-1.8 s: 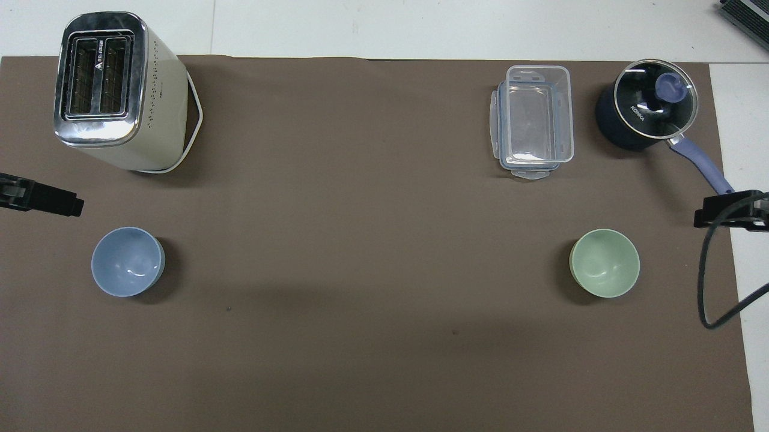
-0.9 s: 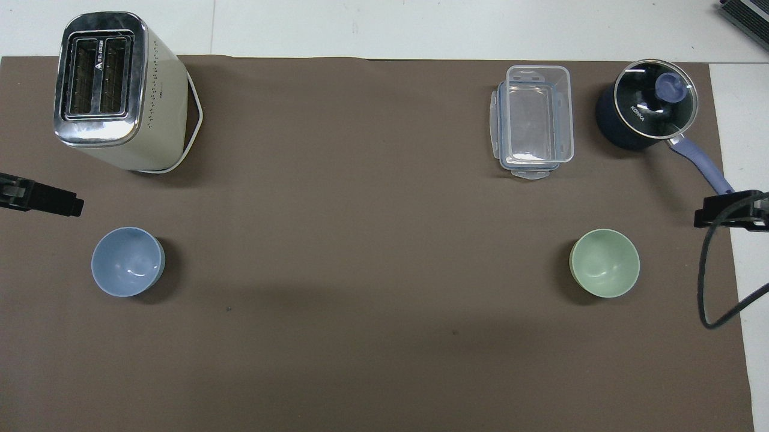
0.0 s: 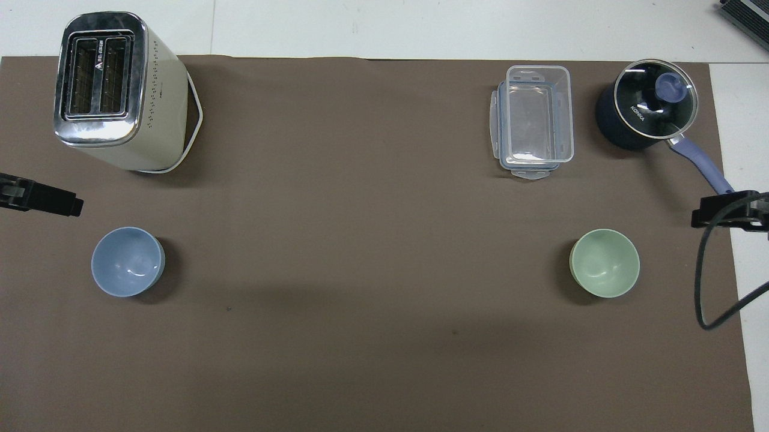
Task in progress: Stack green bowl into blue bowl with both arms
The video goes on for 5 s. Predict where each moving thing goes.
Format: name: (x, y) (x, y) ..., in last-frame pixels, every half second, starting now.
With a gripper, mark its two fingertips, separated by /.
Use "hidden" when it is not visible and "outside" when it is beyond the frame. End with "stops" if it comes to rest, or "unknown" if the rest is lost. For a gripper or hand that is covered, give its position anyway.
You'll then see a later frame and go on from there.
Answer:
robot's left gripper: (74, 206)/(7, 194) (74, 206)/(7, 194) (73, 206)/(7, 194) (73, 206)/(7, 194) (73, 206)/(7, 194) (68, 206)/(2, 195) (49, 212)/outside (52, 230)/outside (58, 243)/(4, 235) (72, 256)/(23, 249) (91, 263)/(53, 257)

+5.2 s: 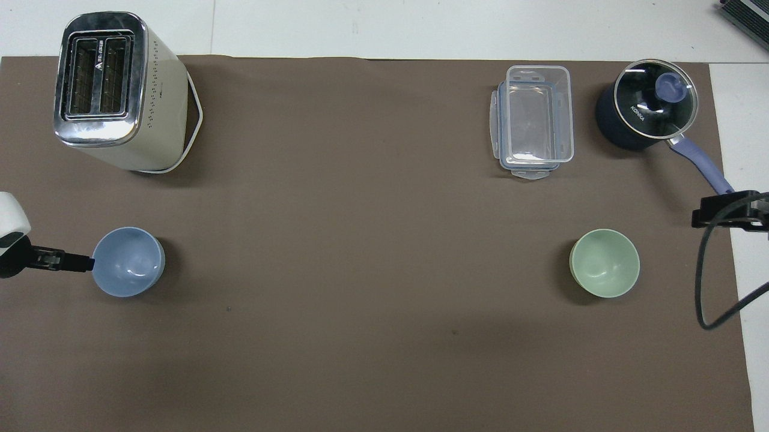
blue bowl: (129, 262) (129, 262) (129, 262) (131, 264) (135, 260) (174, 252) (249, 251) (344, 258) (368, 264) (365, 265) (361, 266)
robot's left gripper: (95, 264)/(63, 260) (106, 261)/(80, 258) (107, 259)/(85, 257) (98, 258)/(96, 258) (100, 254)/(98, 254) (161, 245)/(159, 245) (241, 246)/(240, 246) (326, 260)/(324, 260) (334, 268)/(332, 268) (332, 269)/(329, 269) (344, 265)/(310, 269)

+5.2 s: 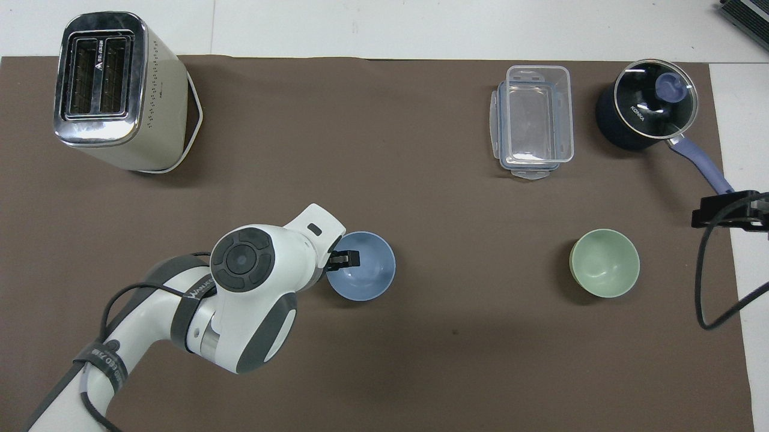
green bowl: (604, 263) (604, 263) (604, 263) (604, 263) (604, 263) (604, 263) (604, 263) (609, 265) (592, 244) (514, 244) (410, 256)
robot's left gripper: (346, 259)/(303, 264) (275, 228)/(225, 225) (154, 195)/(95, 184) (84, 186)/(19, 174) (76, 187)/(12, 177) (76, 199)/(14, 185) (71, 211)/(9, 196) stops
robot's right gripper: outside/(699, 219) outside/(698, 220) outside/(708, 228) (724, 236)/(668, 238) (671, 257)/(625, 261) (667, 267)/(624, 271) (645, 268)/(626, 269) (647, 255)/(645, 255) (641, 236)/(639, 236) (540, 246)/(538, 246) (443, 261)/(441, 261)

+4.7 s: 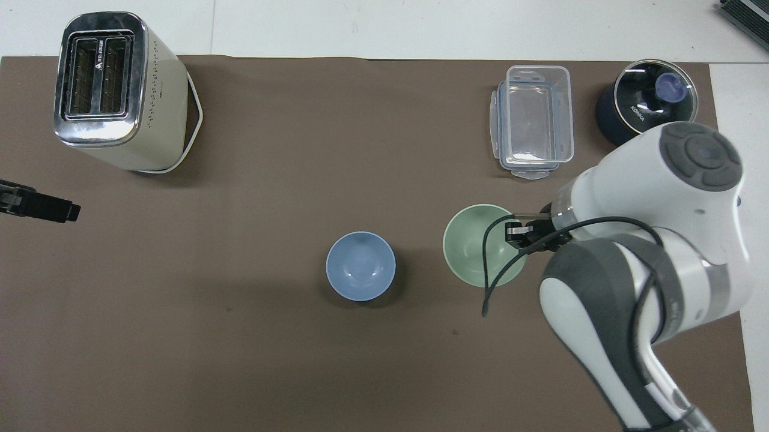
green bowl: (484, 246) (389, 259) (365, 262) stops
robot's right gripper: (505, 250)/(502, 250) (425, 264)/(422, 264) (402, 266)/(400, 266) (394, 272)/(391, 272) (392, 268)/(390, 268) (393, 270)/(392, 270) (395, 269)/(392, 269) (422, 251)/(389, 249) (499, 202)/(448, 198) (581, 186)/(524, 179) (675, 208)/(612, 198)

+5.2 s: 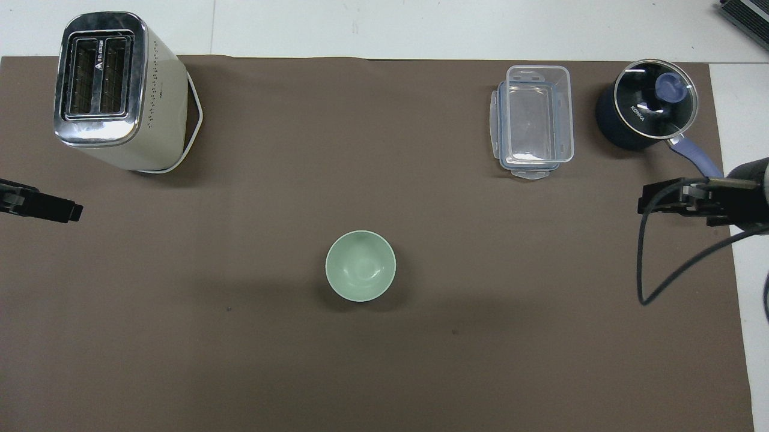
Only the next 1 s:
robot's right gripper: (707, 217)/(642, 206) (755, 228)/(684, 215) (757, 229)/(687, 215)

